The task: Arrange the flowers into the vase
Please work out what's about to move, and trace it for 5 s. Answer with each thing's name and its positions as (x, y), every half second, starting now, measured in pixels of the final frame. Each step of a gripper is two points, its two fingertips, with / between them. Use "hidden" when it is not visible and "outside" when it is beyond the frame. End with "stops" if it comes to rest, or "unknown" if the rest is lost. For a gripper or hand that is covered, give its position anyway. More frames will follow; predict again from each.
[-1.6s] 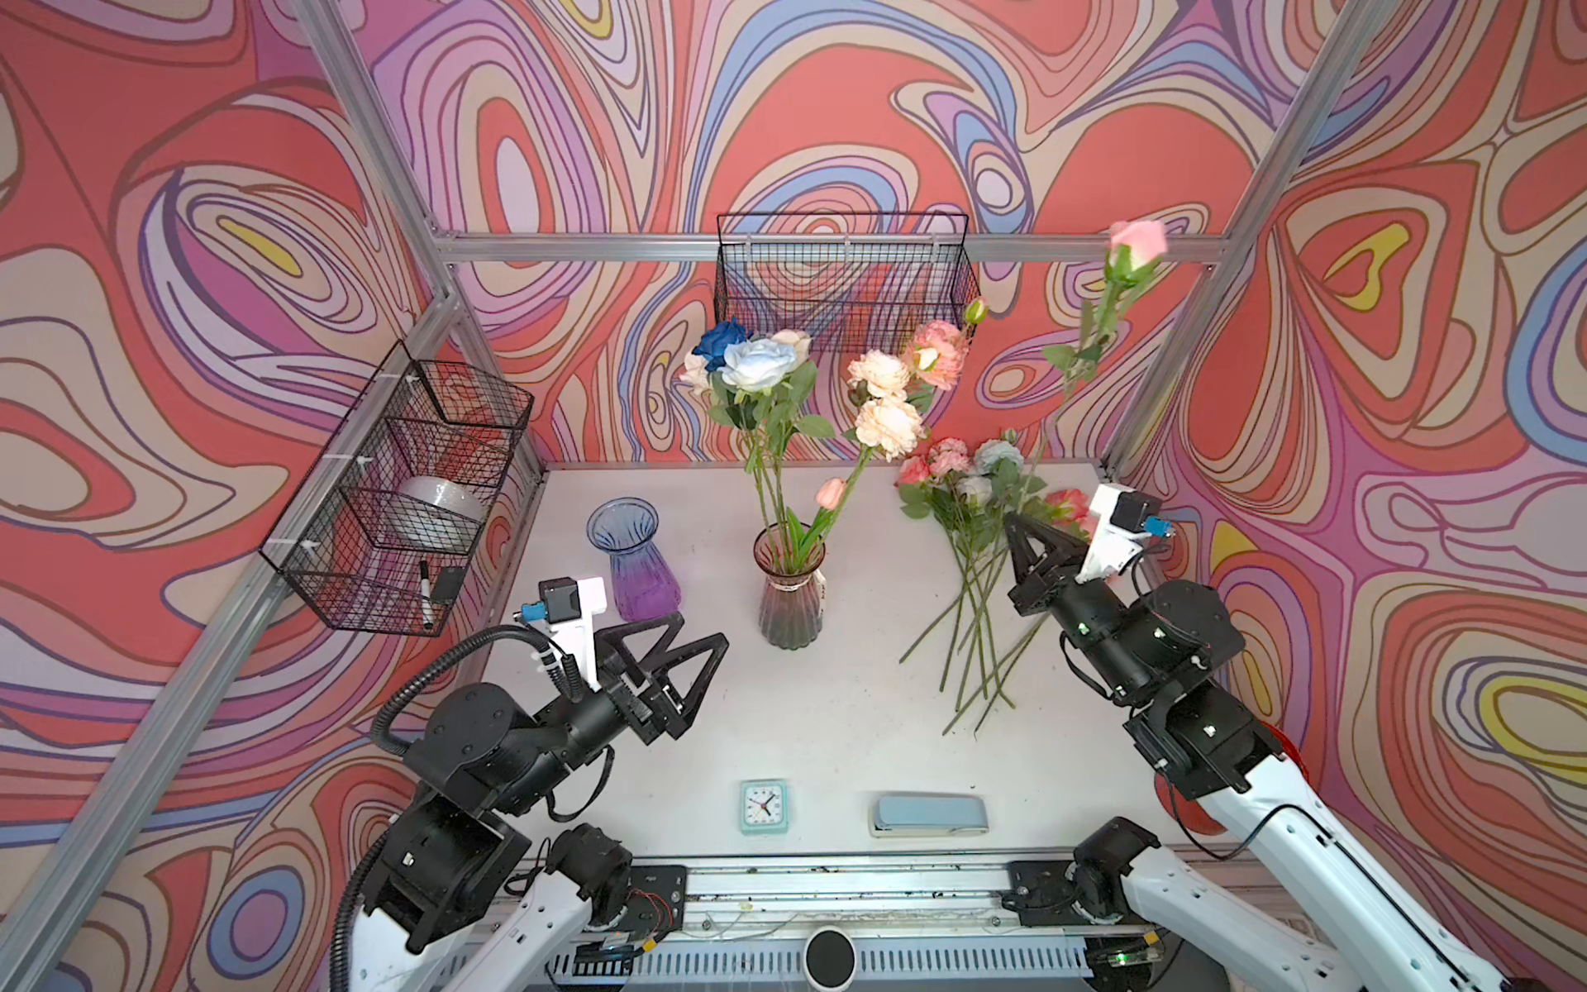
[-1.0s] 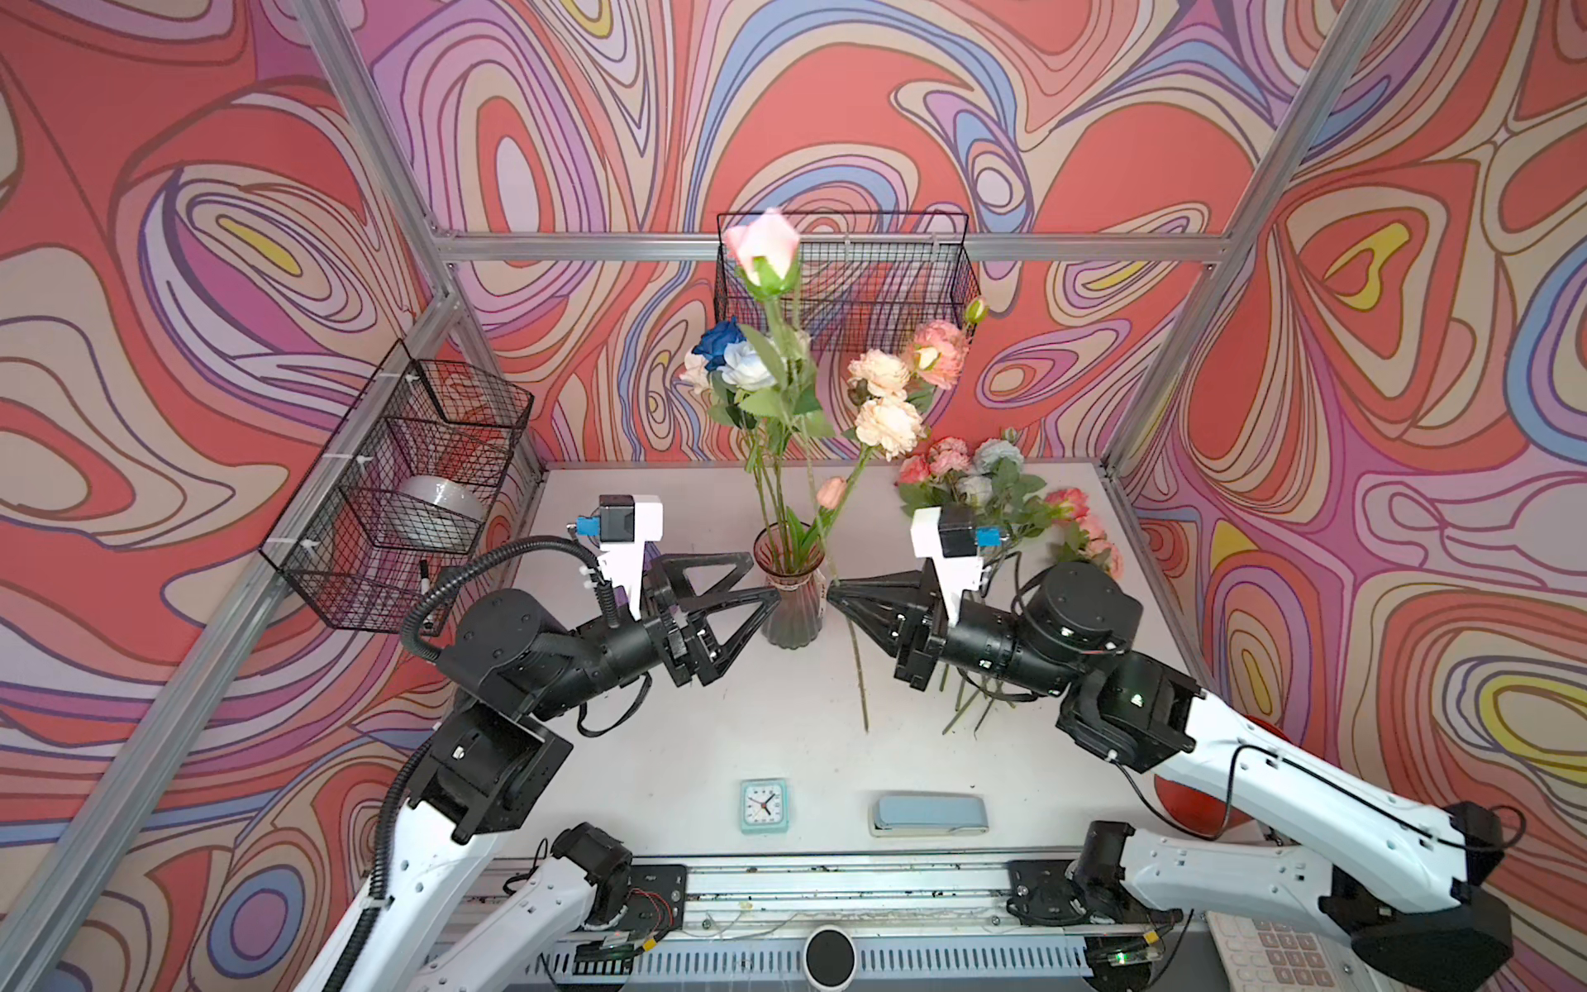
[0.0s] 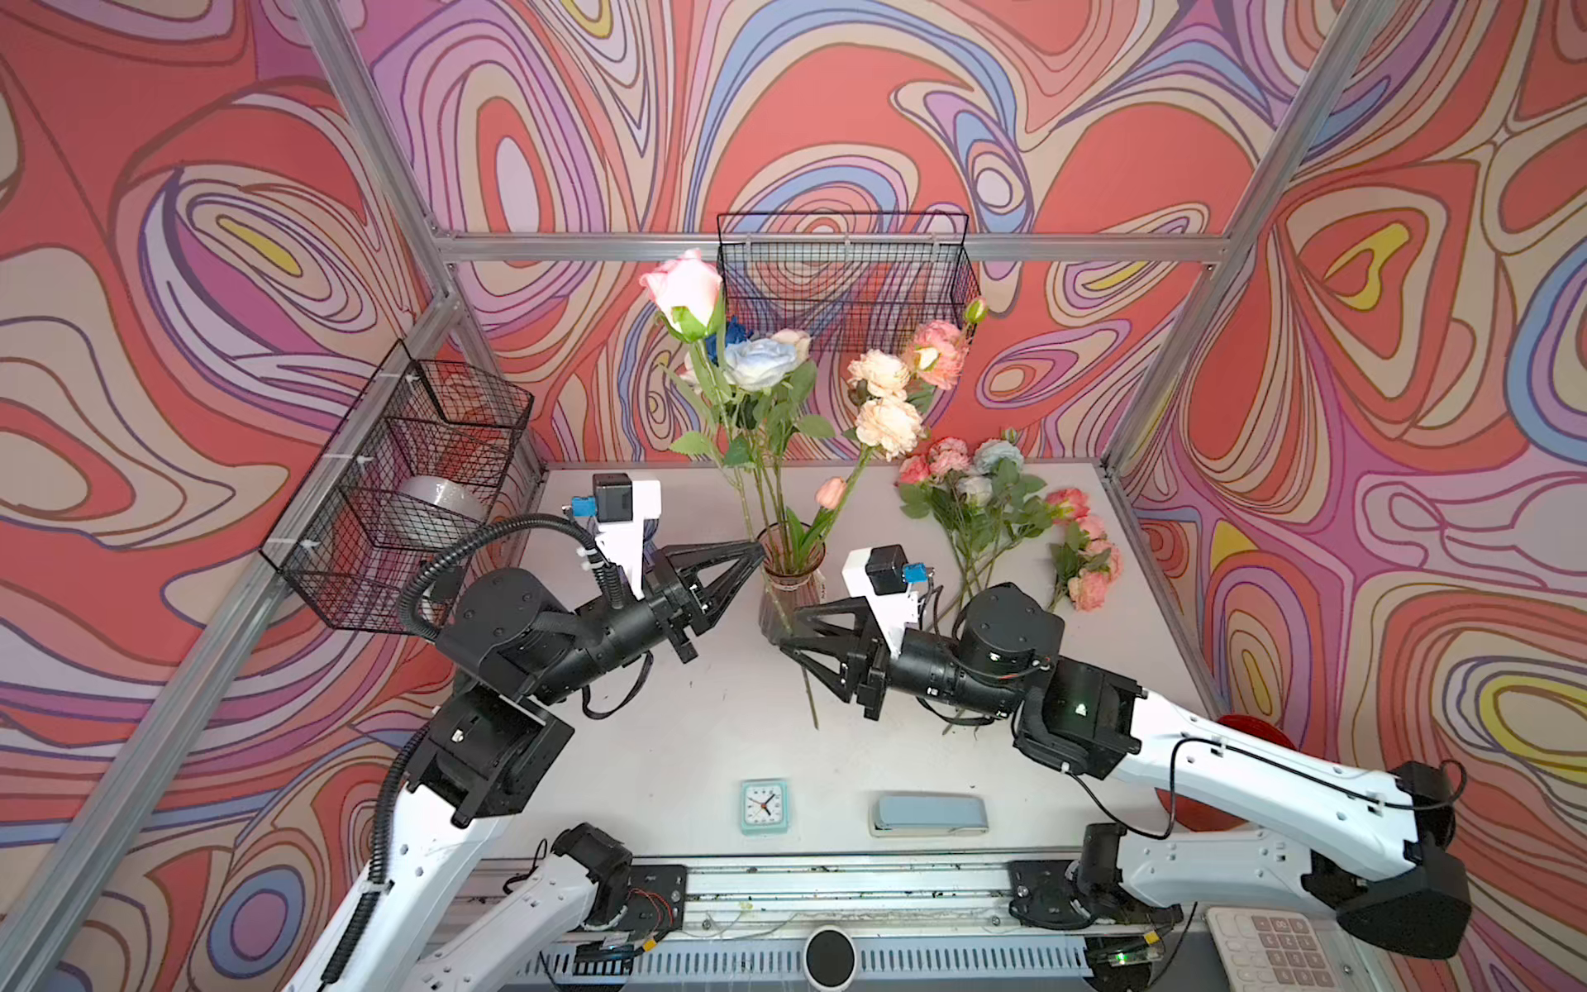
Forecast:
pale pink rose: (727, 441) (743, 384) (755, 347) (749, 435) (747, 507) (753, 520) (754, 521) (753, 520) (751, 519) (749, 519) (742, 509)
robot's left gripper: (760, 548)/(762, 550) (747, 446)/(751, 447) (774, 422)/(778, 423) (757, 497)/(778, 503) (703, 481)/(756, 495) (640, 571)/(691, 588) (641, 633)/(689, 633) (640, 640)/(689, 639) (634, 642)/(681, 643) stops
robot's right gripper: (782, 642)/(794, 617) (860, 623)/(875, 600) (872, 626)/(887, 605) (865, 644)/(883, 622) (839, 676)/(871, 654) (807, 692)/(858, 672) (791, 689)/(841, 673) (777, 667)/(825, 655) (772, 652)/(821, 645) (772, 644)/(819, 639) (770, 637)/(816, 633)

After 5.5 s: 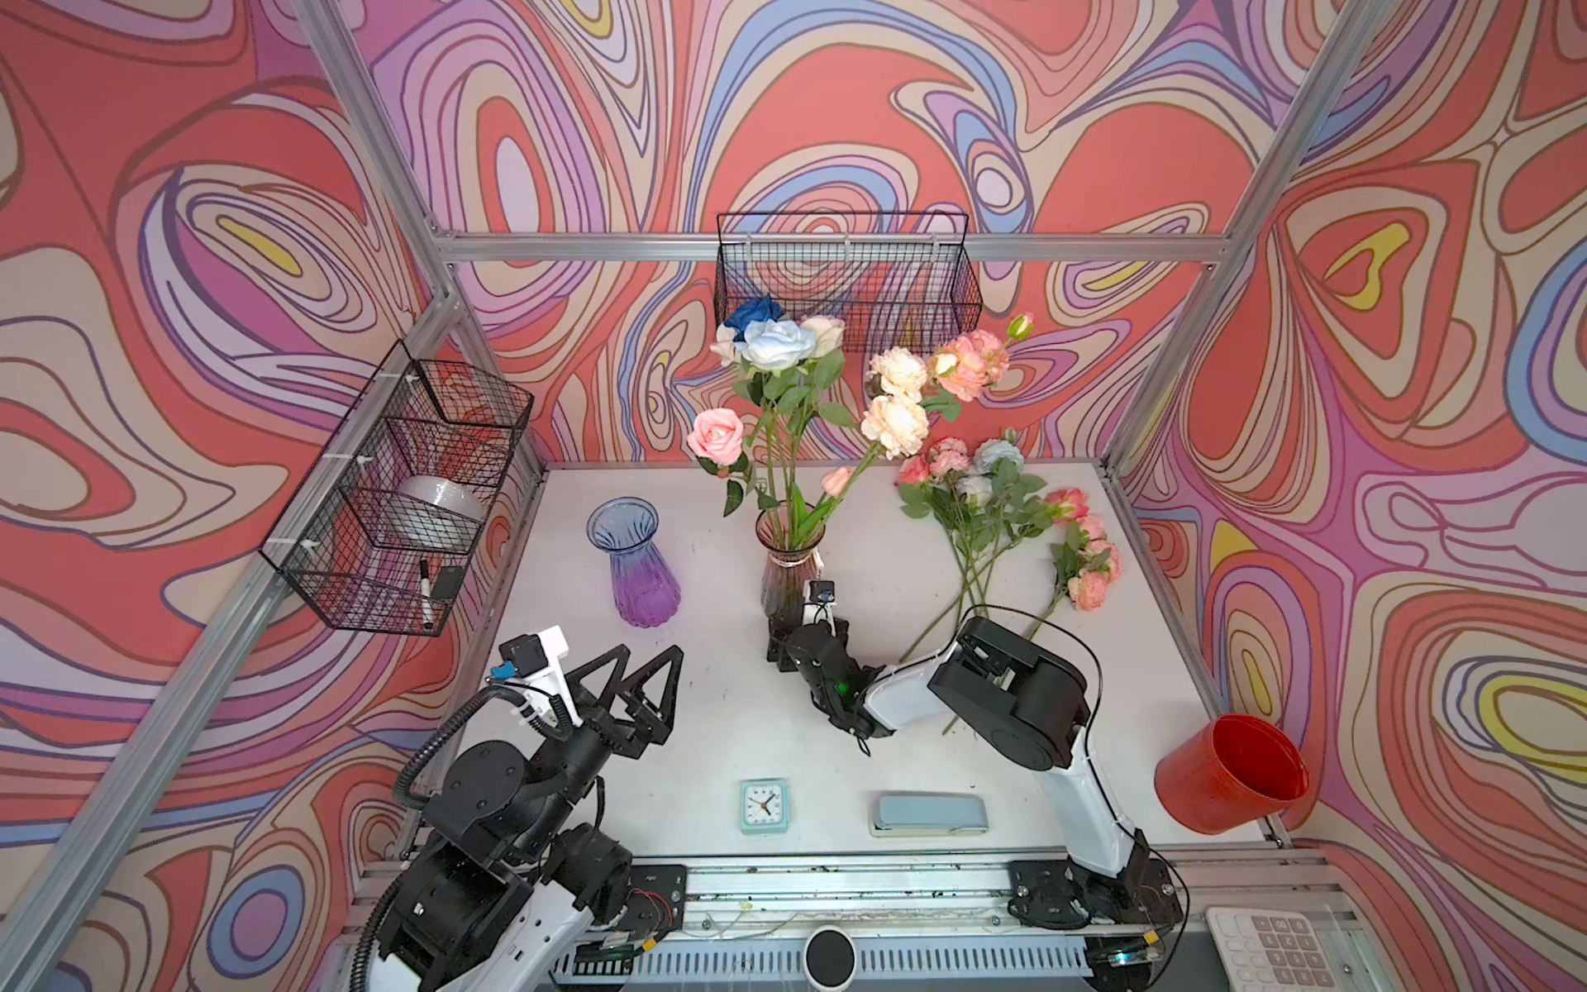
pale pink rose: (741, 486) (741, 461) (732, 456) (722, 450) stops
smoky pink glass vase: (791, 568) (793, 543) (796, 536) stops
blue-purple glass vase: (635, 560) (635, 560) (635, 560) (635, 560) (635, 560) (635, 560) (635, 560) (635, 560) (635, 560) (641, 566) (700, 613)
robot's left gripper: (628, 647)/(679, 649) (627, 647)/(679, 650) (627, 648)/(679, 651) (626, 648)/(679, 650) (628, 646)/(682, 644) (624, 649)/(679, 639) (614, 611)/(671, 590) (581, 563)/(630, 525) (587, 559)/(620, 525) (601, 546)/(605, 542) (653, 595)/(659, 592)
robot's right gripper: (771, 619)/(816, 618) (776, 601)/(818, 602) (779, 588)/(820, 590) (783, 577)/(824, 581) (781, 588)/(825, 589) (779, 637)/(824, 631) (789, 651)/(833, 643) (811, 642)/(853, 633) (840, 643)/(879, 634) (855, 642)/(896, 634) (872, 638)/(915, 631)

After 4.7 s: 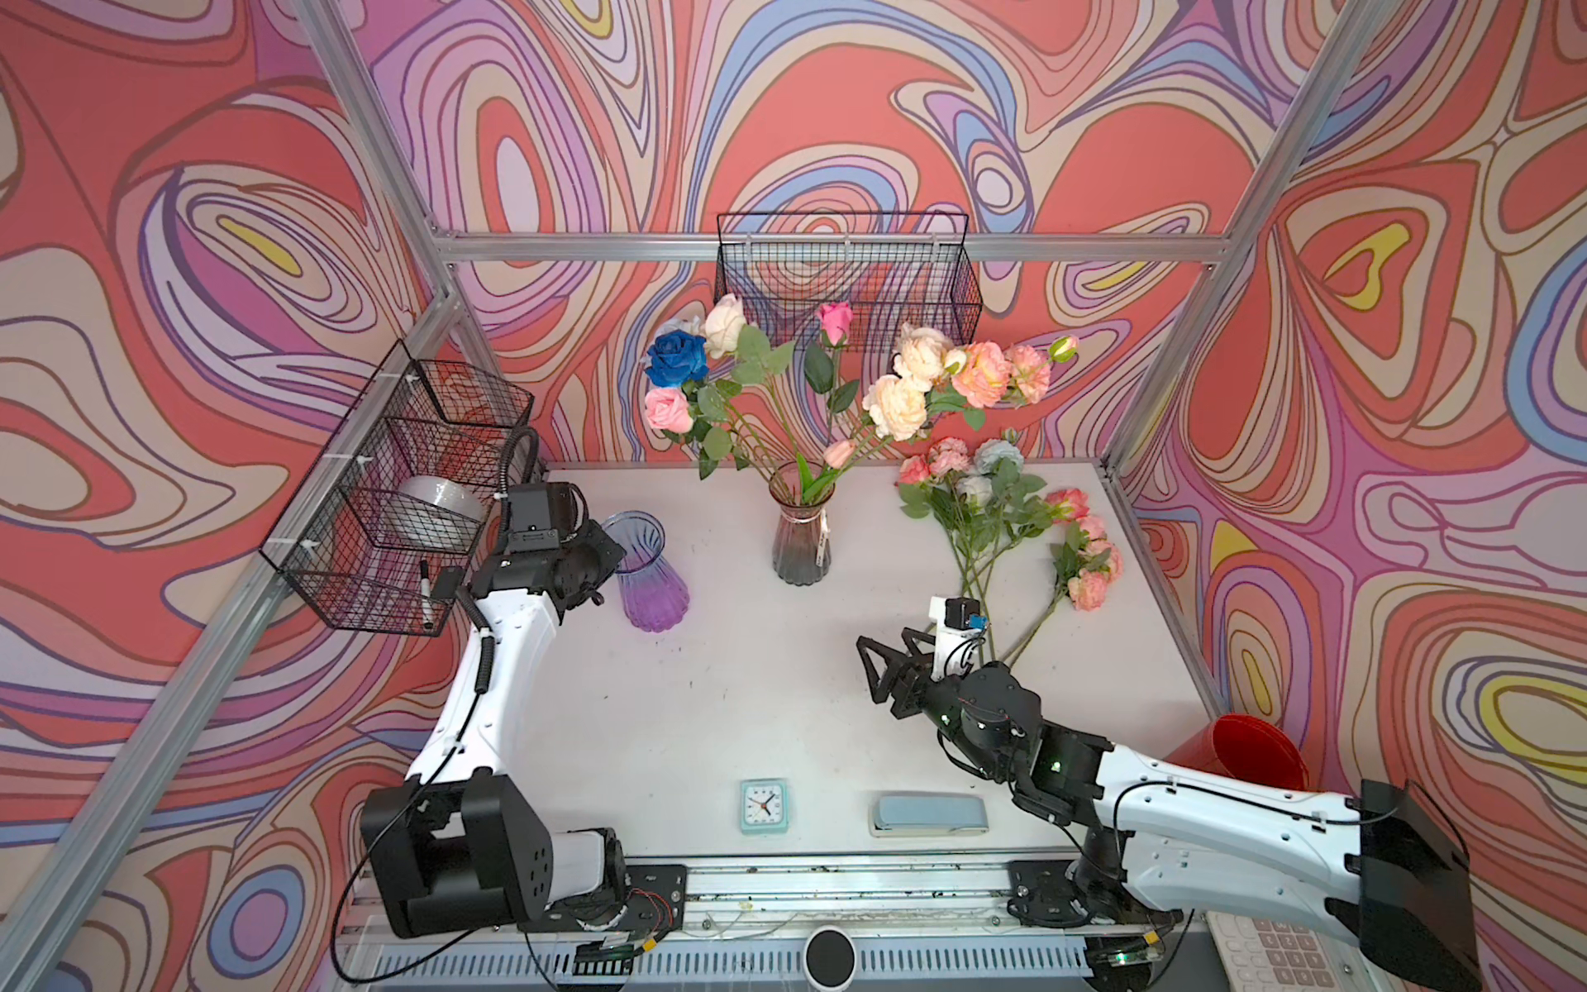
blue-purple glass vase: (645, 570) (734, 636) (796, 667) (806, 657) stops
light blue flower spray: (994, 541) (994, 541) (994, 541) (994, 541) (994, 541) (994, 541) (994, 541) (1000, 537) (1028, 517) (1122, 408) (1009, 290)
robot's left gripper: (604, 559)/(609, 554) (697, 615)/(703, 612) (767, 630)/(774, 628) (775, 604)/(809, 596) (734, 562)/(796, 554) (692, 653)/(745, 655) stops
robot's right gripper: (860, 640)/(901, 633) (878, 638)/(923, 632) (884, 643)/(930, 637) (881, 648)/(930, 642) (926, 614)/(966, 626) (968, 576)/(992, 587) (978, 578)/(994, 585) (989, 583)/(989, 583) (1013, 561)/(1013, 561) (1078, 524)/(1078, 524) (977, 458)/(977, 458)

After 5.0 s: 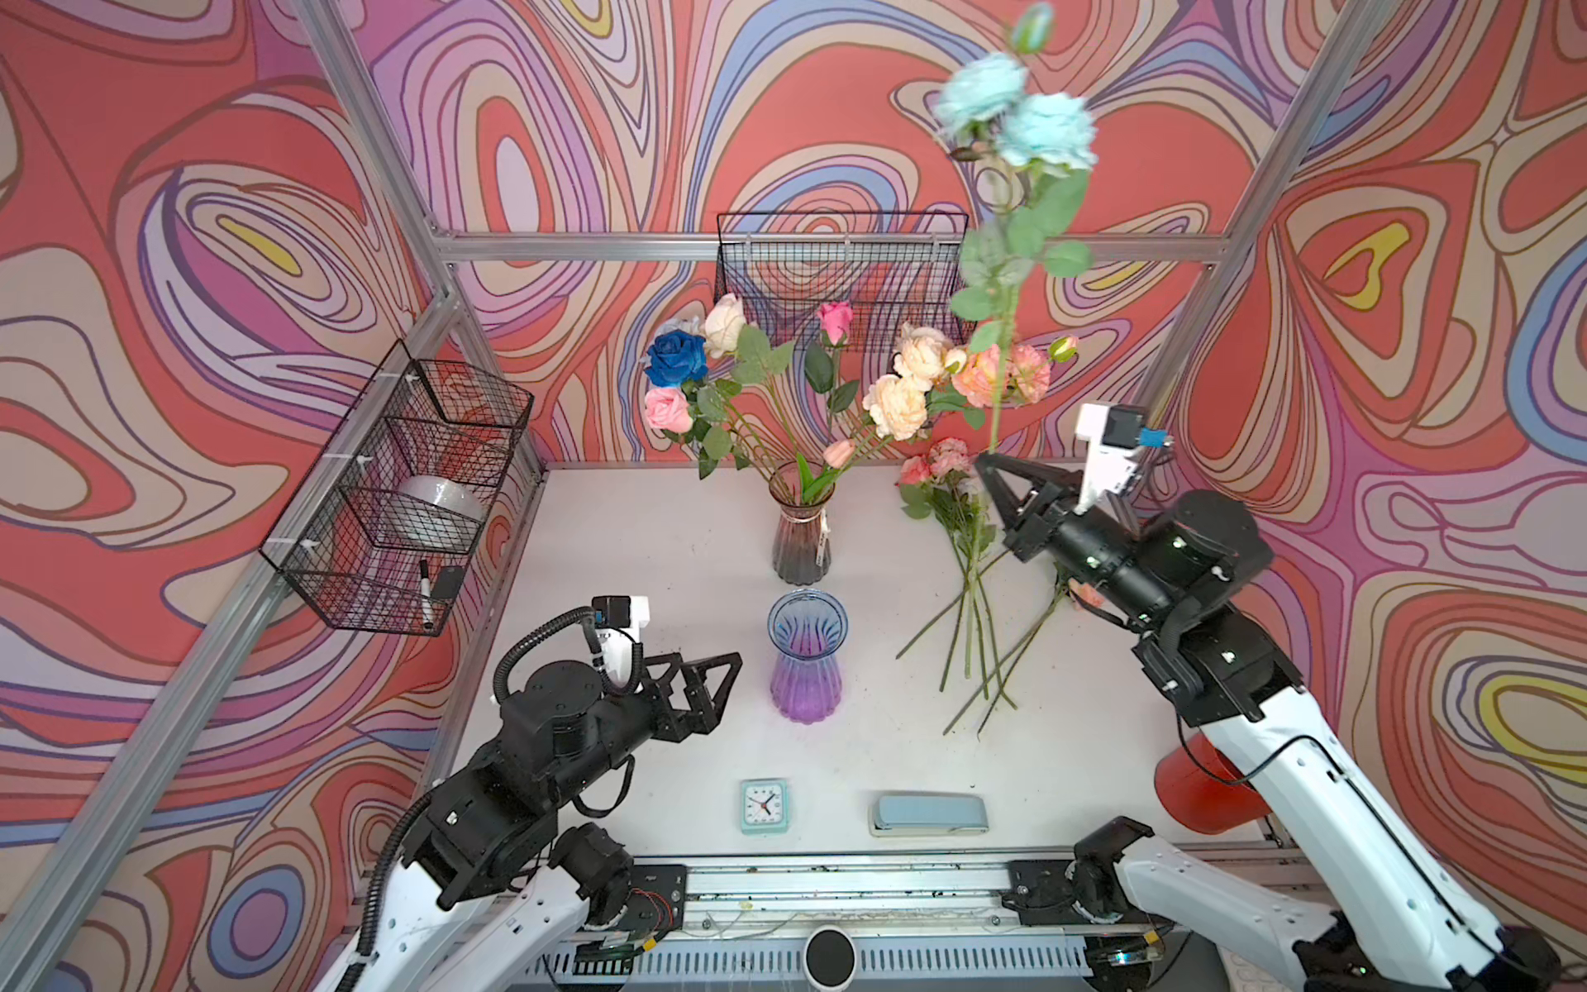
light blue flower spray: (1009, 290) (734, 298) (751, 278) (719, 471) stops
coral rose: (1009, 553) (1009, 553) (1009, 553) (1009, 553) (1009, 553) (1009, 553) (1009, 553) (1009, 553) (1013, 551) (1034, 541) (1106, 484)
robot's right gripper: (977, 458)/(977, 458) (799, 498)/(799, 498) (783, 468)/(783, 468) (778, 538)/(802, 525) (845, 582)/(872, 576) (960, 611)/(976, 618) (982, 573)/(995, 583) (982, 564)/(993, 574) (987, 569)/(987, 570) (1009, 550)/(1009, 550) (1060, 525)/(1060, 525)

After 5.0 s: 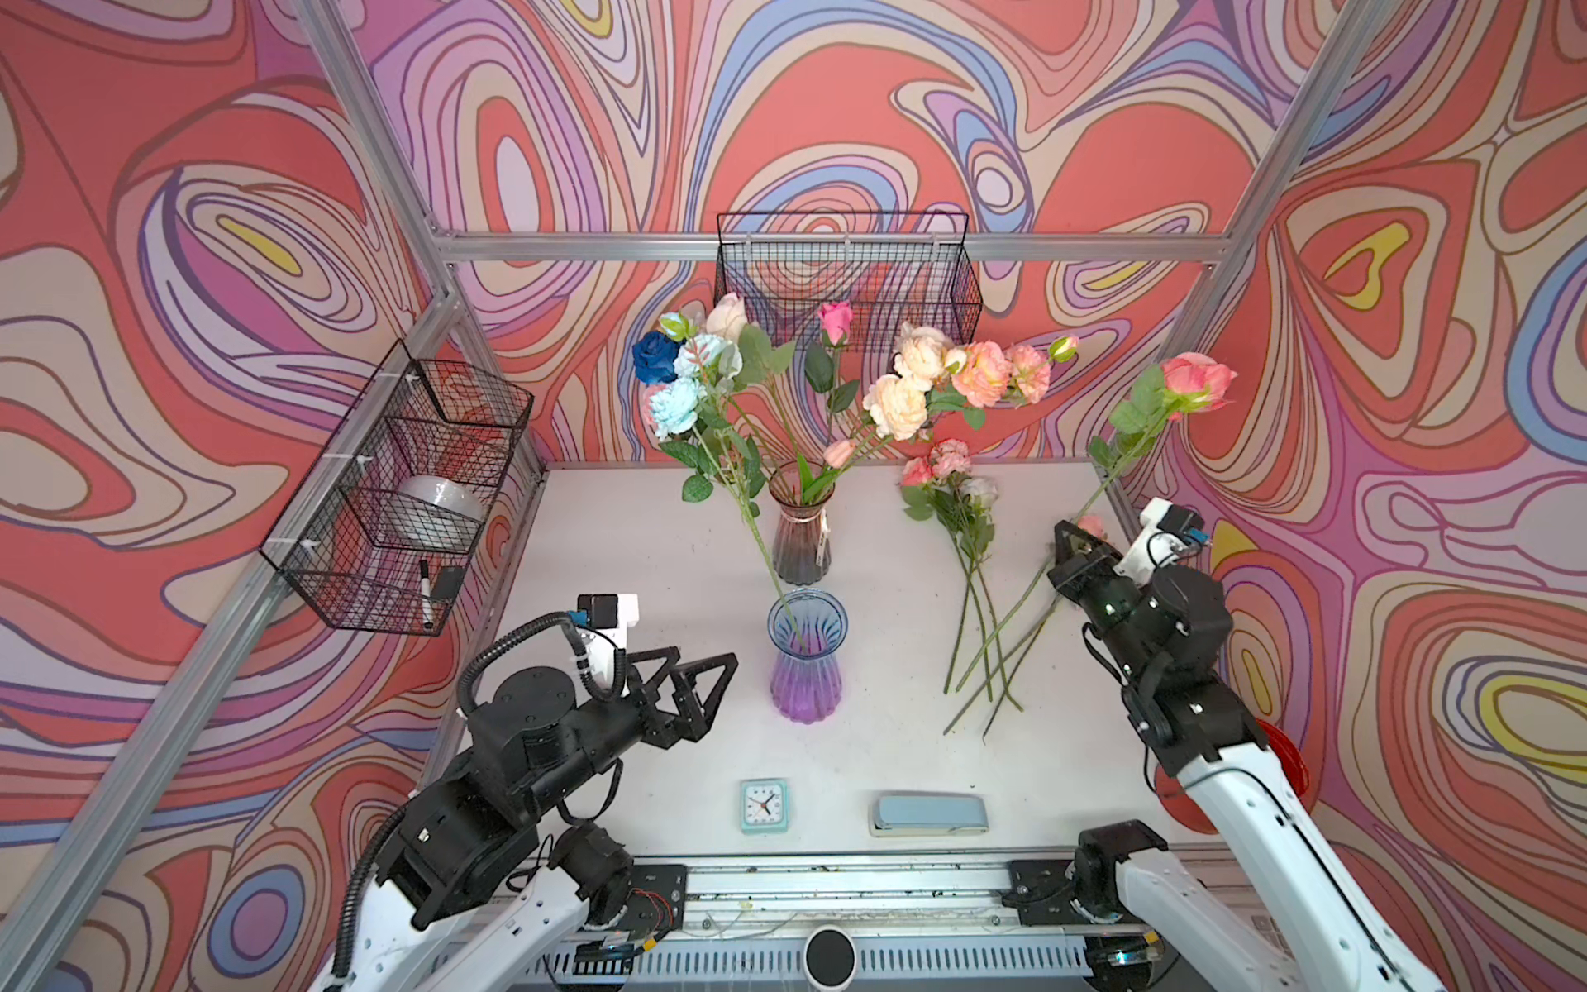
coral rose: (1106, 484) (1024, 441) (781, 500) (719, 540) (671, 471) (718, 372) (781, 443) (793, 500) stops
robot's left gripper: (680, 651)/(735, 659) (694, 645)/(741, 672) (726, 625)/(750, 658) (748, 615)/(757, 629) (746, 577)/(748, 580) (775, 452)/(778, 455) (806, 515)/(809, 517) (763, 512)/(814, 534) (707, 564)/(755, 595) (692, 626)/(733, 654) (676, 651)/(719, 674)
robot's right gripper: (1060, 524)/(1060, 525) (987, 506)/(987, 506) (777, 625)/(777, 625) (740, 651)/(740, 651) (765, 658)/(778, 625) (855, 634)/(869, 600) (870, 639)/(886, 607) (861, 633)/(883, 603) (889, 611)/(916, 607) (986, 616)/(1002, 628) (1002, 635)/(1013, 646)

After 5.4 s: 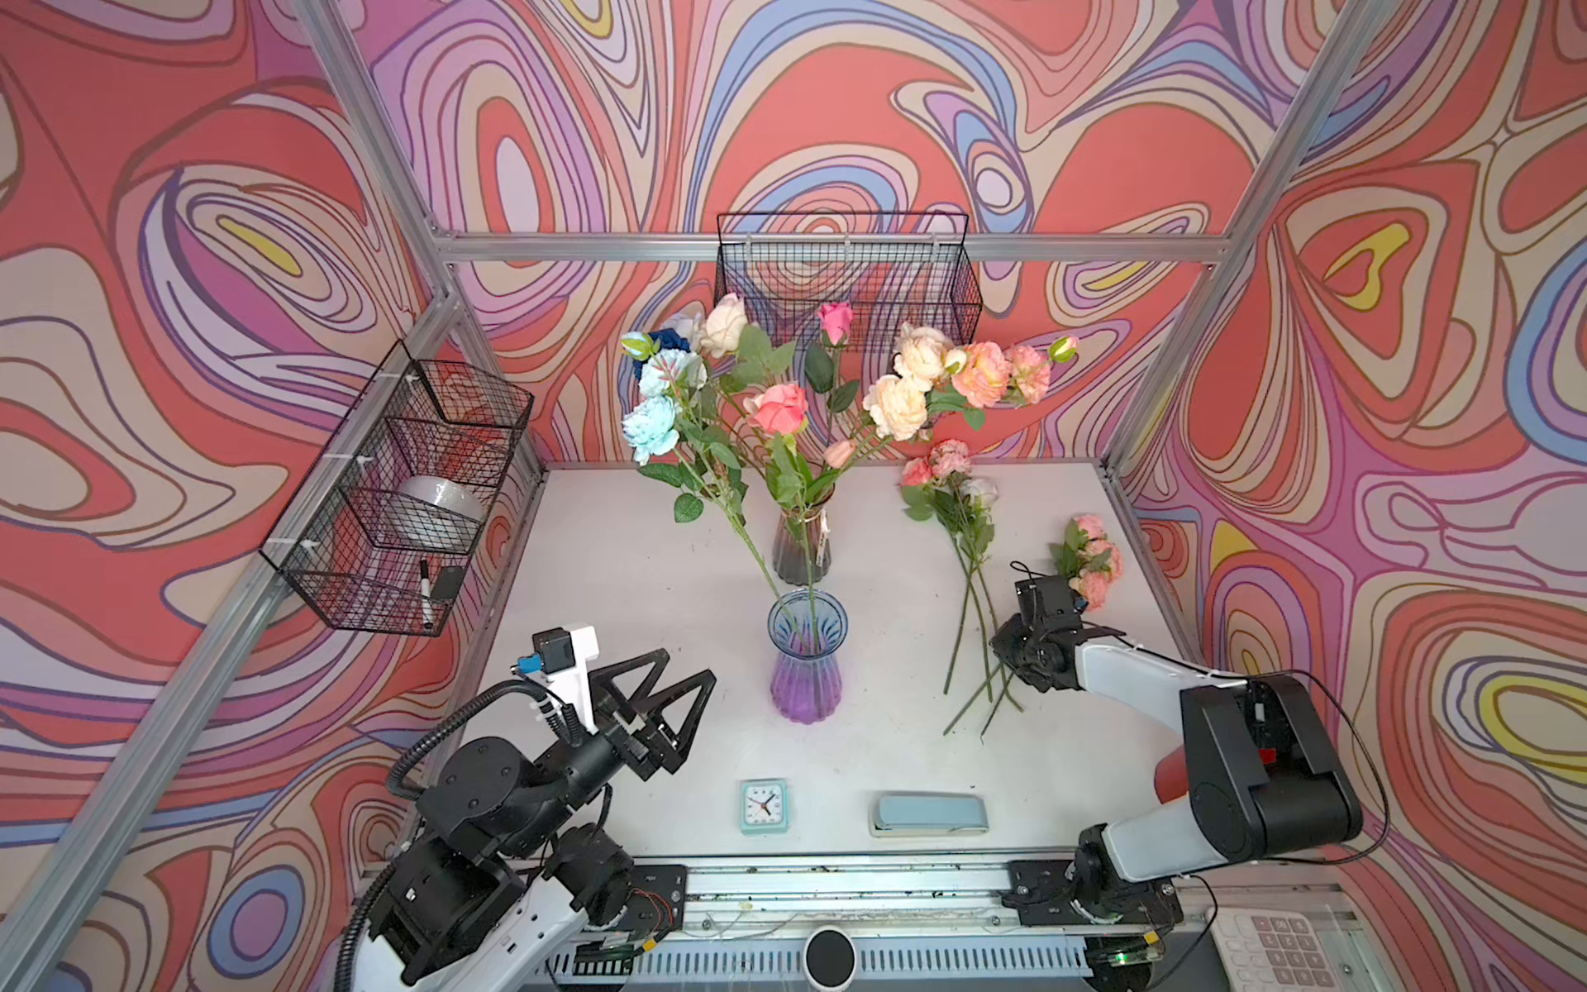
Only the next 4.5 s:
peach flower spray: (1046, 615) (1044, 610) (1094, 533) (1137, 446) (981, 413) (781, 485) (748, 492) (758, 459) (770, 397) (797, 473)
robot's left gripper: (668, 653)/(712, 674) (666, 655)/(711, 675) (664, 646)/(711, 668) (659, 635)/(704, 669) (698, 612)/(737, 662) (754, 575)/(781, 612) (770, 582)/(775, 589) (775, 557)/(776, 559) (793, 474)/(796, 476) (803, 542)/(806, 543)
robot's right gripper: (1005, 647)/(1015, 656) (1014, 643)/(1014, 644) (1051, 582)/(1052, 583) (1073, 530)/(1073, 530) (973, 518)/(973, 518) (796, 628)/(796, 627) (777, 638)/(777, 638) (802, 641)/(811, 616) (876, 630)/(888, 605) (879, 633)/(892, 610)

